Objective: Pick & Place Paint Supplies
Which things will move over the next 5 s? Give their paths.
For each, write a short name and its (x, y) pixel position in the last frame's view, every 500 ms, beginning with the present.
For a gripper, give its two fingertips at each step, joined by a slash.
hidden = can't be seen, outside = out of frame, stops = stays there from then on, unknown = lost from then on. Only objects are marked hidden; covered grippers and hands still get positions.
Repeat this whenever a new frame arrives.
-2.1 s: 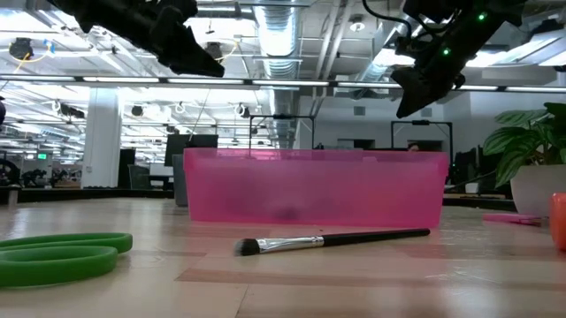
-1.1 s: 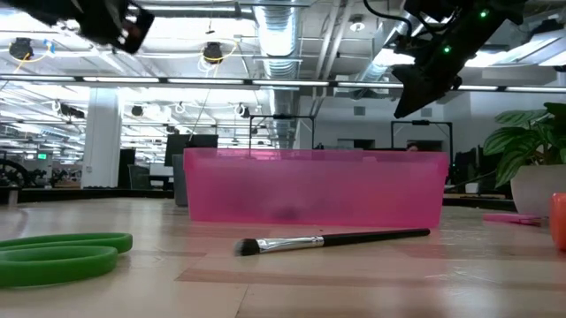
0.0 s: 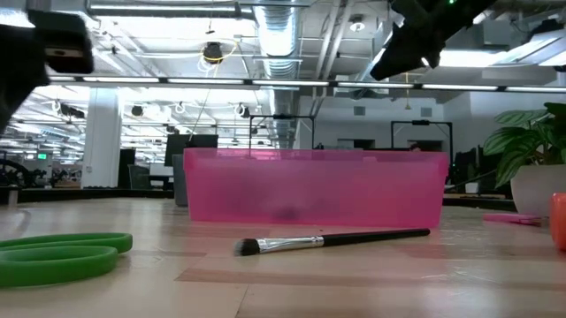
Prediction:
yellow and black striped tape roll: hidden (1, 200) hidden hidden hidden hidden hidden hidden hidden (50, 122) (185, 10)
robot's left gripper: outside (4, 199)/outside (34, 197)/outside (35, 130)/outside (56, 132)/(4, 163) (11, 129)/outside outside outside outside (85, 154)/(46, 167) (196, 32)/(181, 30)
robot's right gripper: (372, 75)/(375, 78) (372, 75)/(374, 78) (373, 73)/(375, 76) (373, 74)/(376, 76) (372, 72)/(374, 74) (378, 48)/(379, 53) (386, 28)/(386, 34) (393, 14)/(392, 21) (396, 8)/(394, 16) outside/(394, 3) (392, 4)/(389, 12)

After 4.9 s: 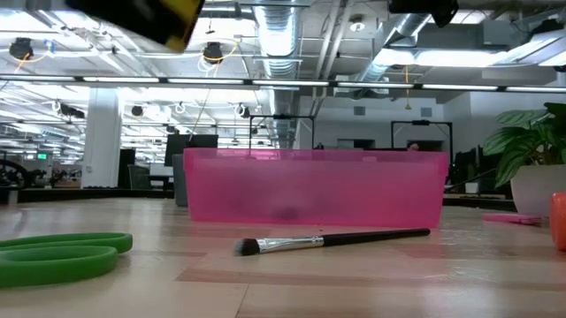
yellow and black striped tape roll: (172, 11) (237, 10) (302, 9) (314, 3) (319, 12) (320, 11) (322, 9) (344, 32) (362, 69) (367, 116) (369, 143)
robot's left gripper: (183, 46)/(166, 44) (244, 47)/(243, 51) (303, 38)/(305, 39) (315, 26)/(319, 25) (322, 40)/(325, 40) (325, 33)/(329, 33) (326, 32)/(330, 30) (286, 61)/(294, 73) (263, 32)/(265, 36) (237, 26)/(238, 27) (236, 27)/(237, 28)
robot's right gripper: (394, 1)/(391, 9) outside outside outside outside outside outside outside (365, 50)/(367, 50) (363, 101)/(369, 102) (361, 125)/(367, 126)

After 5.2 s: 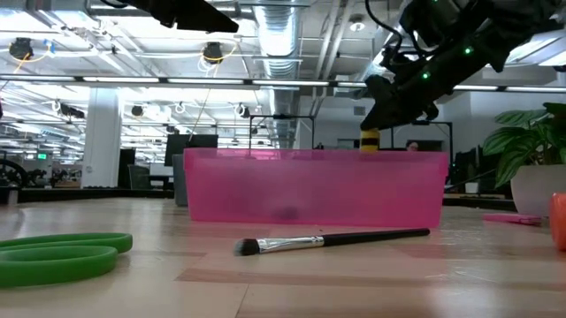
yellow and black striped tape roll: (370, 148) (379, 157) (383, 165) (383, 166) (383, 167) (383, 167) hidden hidden hidden hidden hidden
robot's right gripper: (362, 128)/(369, 129) (372, 136)/(379, 137) (375, 144)/(382, 145) (375, 145)/(382, 146) (375, 145)/(382, 146) (371, 153)/(378, 153) (370, 156)/(377, 156) (367, 156)/(379, 156) (375, 132)/(386, 134) (383, 119)/(390, 122) (410, 114)/(415, 122)

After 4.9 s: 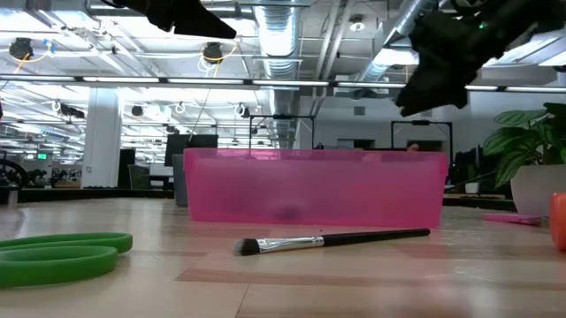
robot's left gripper: (234, 33)/(235, 35) (233, 32)/(235, 34) (235, 29)/(236, 30) (234, 29)/(236, 31) (235, 27)/(237, 28) (235, 26)/(237, 28) (235, 26)/(237, 27) (237, 23)/(238, 23) stops
robot's right gripper: (398, 105)/(402, 114) (429, 140)/(436, 147) (413, 92)/(418, 105) (443, 41)/(441, 60) (529, 130)/(524, 126) (543, 153)/(537, 142) (530, 193)/(524, 181) (557, 205)/(553, 193) outside (561, 212)/(563, 206) (533, 211)/(537, 207)

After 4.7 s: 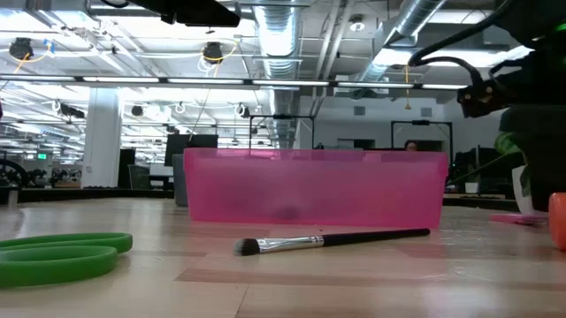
pink scissors: (525, 219) (525, 219) (525, 219) (525, 218) (545, 219) (540, 227) hidden hidden hidden (558, 229) (554, 228)
robot's right gripper: (546, 208)/(549, 204) (526, 210)/(531, 206) (535, 213)/(539, 209) (546, 230)/(551, 226) outside outside outside/(564, 184) outside outside outside outside

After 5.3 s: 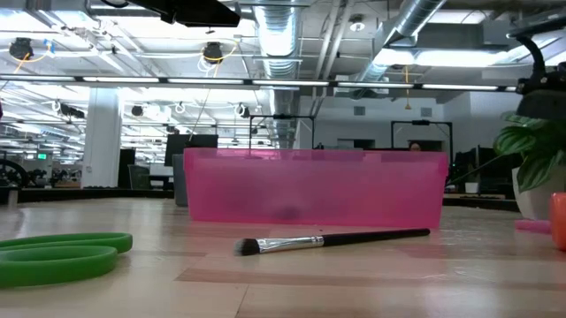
pink scissors: (552, 228) (556, 227) (559, 225) (562, 222) (535, 150) (474, 75) (378, 63) (313, 30) (283, 20) (278, 14) (275, 9)
robot's left gripper: (238, 22)/(239, 20) (239, 20)/(239, 18) (239, 20)/(239, 18) (239, 20)/(239, 18) (239, 20)/(239, 18) (236, 27)/(237, 26) (230, 41)/(233, 44) (234, 42)/(236, 42) (244, 8)/outside (245, 1)/outside outside
robot's right gripper: outside outside outside outside (528, 147)/(528, 147) (443, 69)/(443, 69) (358, 57)/(358, 57) (299, 21)/(299, 21) (279, 1)/(279, 1) outside outside

